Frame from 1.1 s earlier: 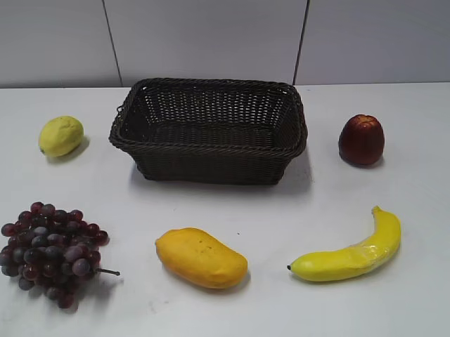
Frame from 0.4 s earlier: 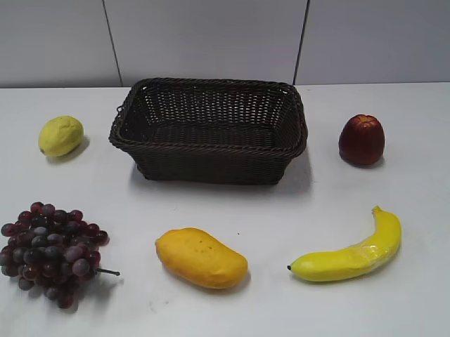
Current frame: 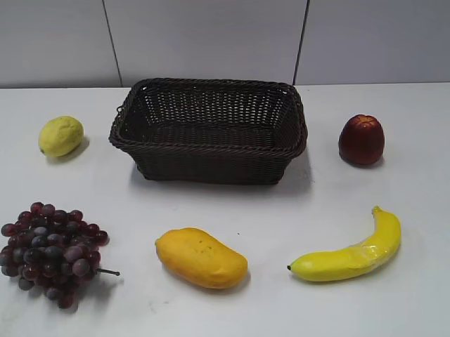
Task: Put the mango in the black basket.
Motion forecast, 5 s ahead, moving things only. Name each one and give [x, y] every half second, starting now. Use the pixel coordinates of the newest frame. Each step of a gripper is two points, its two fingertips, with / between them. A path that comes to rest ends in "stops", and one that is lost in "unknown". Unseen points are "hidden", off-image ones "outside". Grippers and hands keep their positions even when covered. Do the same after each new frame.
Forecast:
orange-yellow mango: [201, 258] [201, 258] [201, 258] [201, 258] [201, 258] [201, 258] [200, 254] [201, 207] [203, 152] [205, 100] [205, 133]
robot's right gripper: outside outside [403, 210]/[439, 183] [299, 213]/[323, 176] [225, 273]/[241, 229] [203, 269]/[219, 230] [212, 287]/[225, 251] [182, 218]/[196, 187] [191, 66]/[202, 30] [215, 126]/[226, 101] [210, 148]/[224, 120]

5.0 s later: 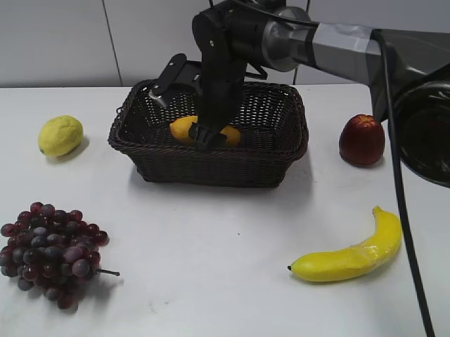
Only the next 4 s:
robot's right gripper: [210, 148]/[224, 120] [200, 94]/[229, 73] [250, 20]/[286, 16] [387, 47]/[430, 47] outside outside outside stops

